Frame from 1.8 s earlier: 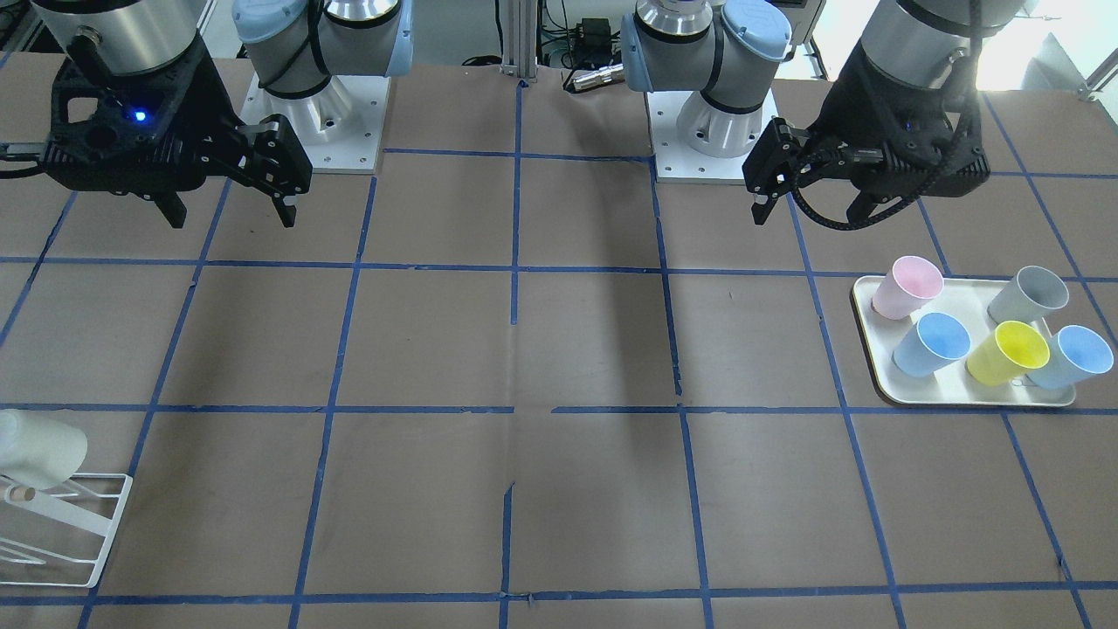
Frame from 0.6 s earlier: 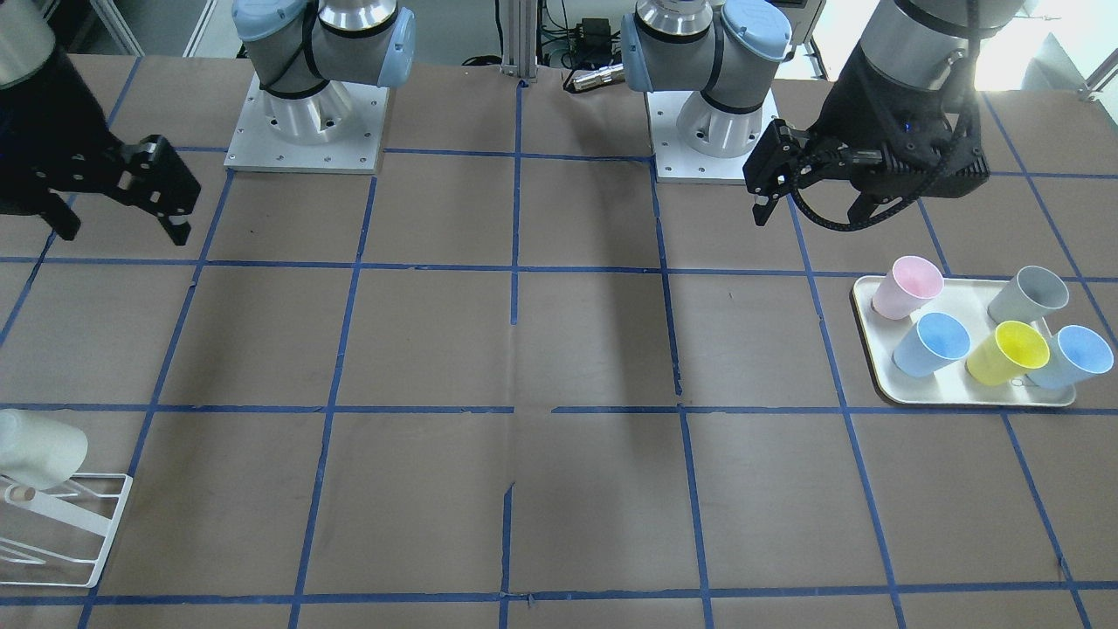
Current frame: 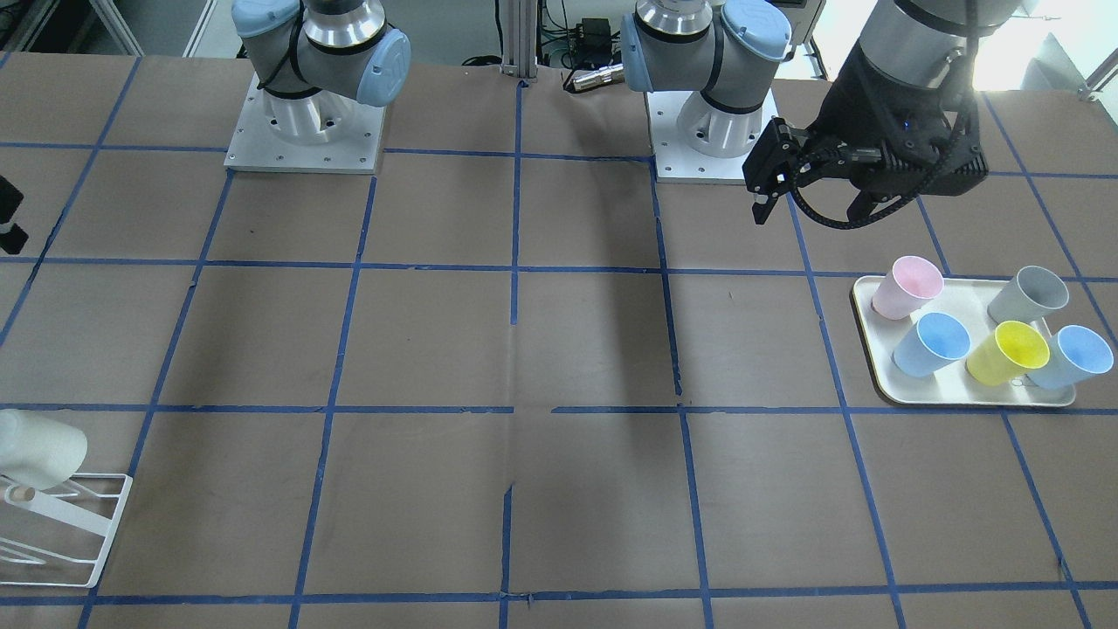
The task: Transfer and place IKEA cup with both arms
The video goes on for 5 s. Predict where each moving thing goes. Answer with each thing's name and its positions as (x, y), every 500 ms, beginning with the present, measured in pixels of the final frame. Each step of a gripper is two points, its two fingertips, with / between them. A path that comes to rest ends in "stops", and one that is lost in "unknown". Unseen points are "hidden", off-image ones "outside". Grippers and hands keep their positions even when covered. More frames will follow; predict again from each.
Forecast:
white cup: (37, 449) (37, 449) (37, 449) (37, 449) (37, 449) (37, 449) (38, 451) (29, 437) (18, 420) (6, 403) (11, 353)
robot's right gripper: (22, 248)/outside (3, 346)/outside (37, 398)/outside (46, 416)/outside (51, 420)/outside (57, 423)/outside (59, 425)/outside (54, 428)/outside (41, 428)/outside (12, 392)/outside outside

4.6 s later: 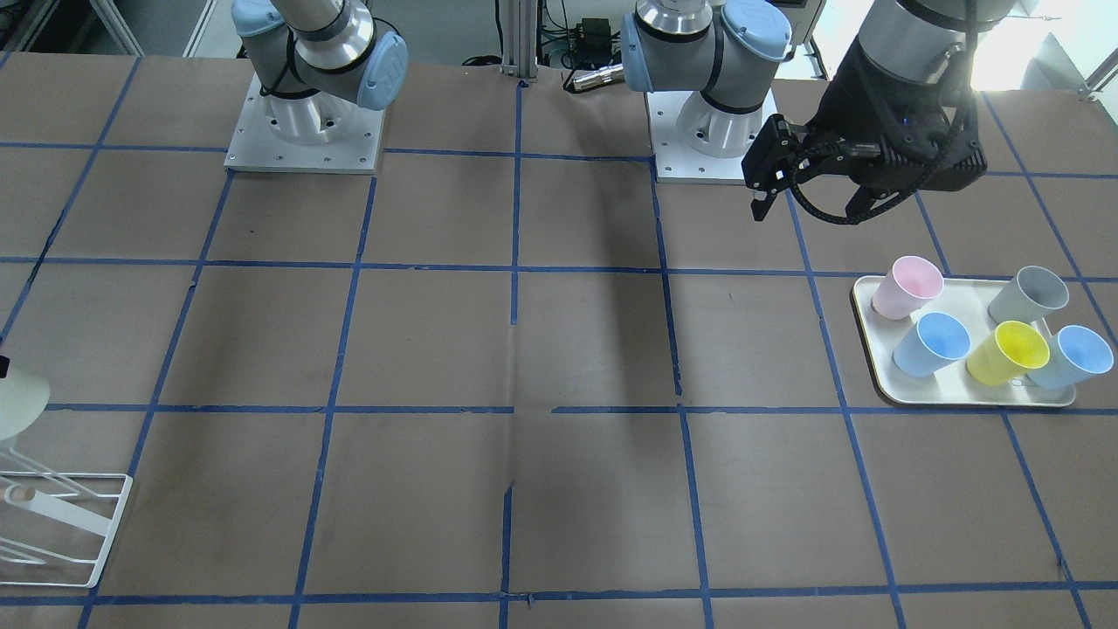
white cup: (3, 398) (14, 338) (24, 277) (79, 250) (198, 213) (301, 175) (355, 133) (396, 111) (427, 106) (438, 105) (446, 105)
robot's left gripper: (851, 219)/(764, 216) (845, 218)/(760, 213) (815, 217)/(746, 202) (741, 209)/(698, 183) (671, 205)/(658, 167) (602, 197)/(602, 143) (565, 208)/(565, 149) (512, 205)/(518, 142) (484, 193)/(494, 128) (472, 182)/(487, 117) (458, 170)/(470, 112)
robot's right gripper: (4, 373)/outside outside (18, 229)/outside (111, 221)/(58, 228) (240, 178)/(210, 197) (288, 131)/(282, 153) (337, 82)/(340, 109) (386, 64)/(388, 92) (408, 67)/(408, 94) (423, 66)/(420, 92) (426, 67)/(422, 93)

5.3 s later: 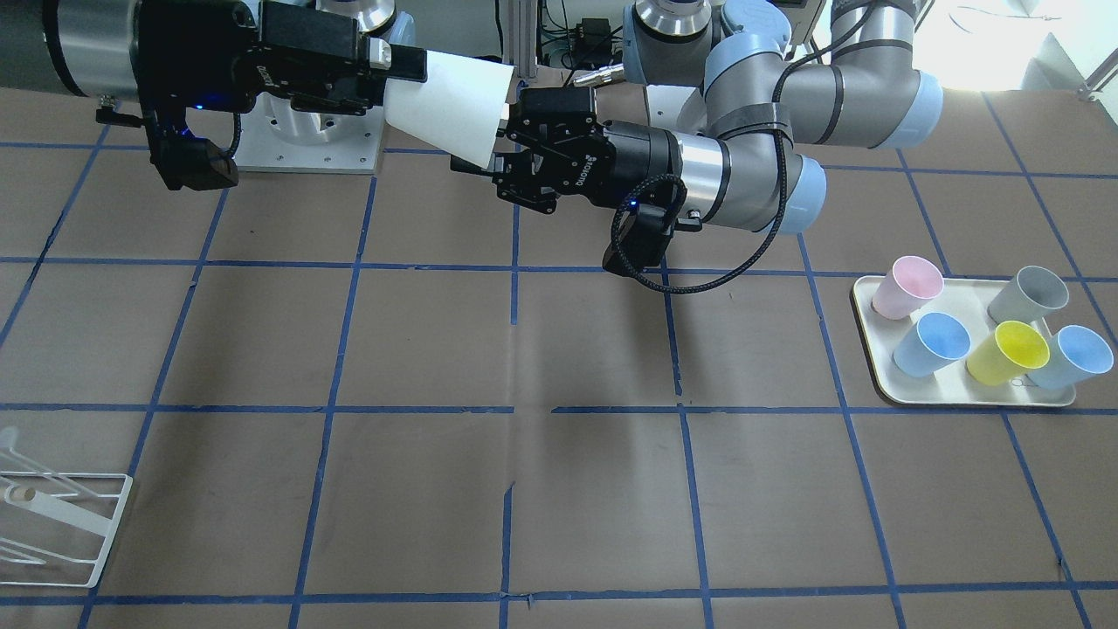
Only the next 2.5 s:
white cup: (449, 105) (450, 99) (450, 92) (451, 88) (452, 90) (474, 150)
robot's left gripper: (452, 158)/(460, 115) (448, 133)/(452, 109) (449, 122)/(450, 116) (449, 121)/(450, 117) (450, 124)/(451, 120) (473, 174)/(473, 171)

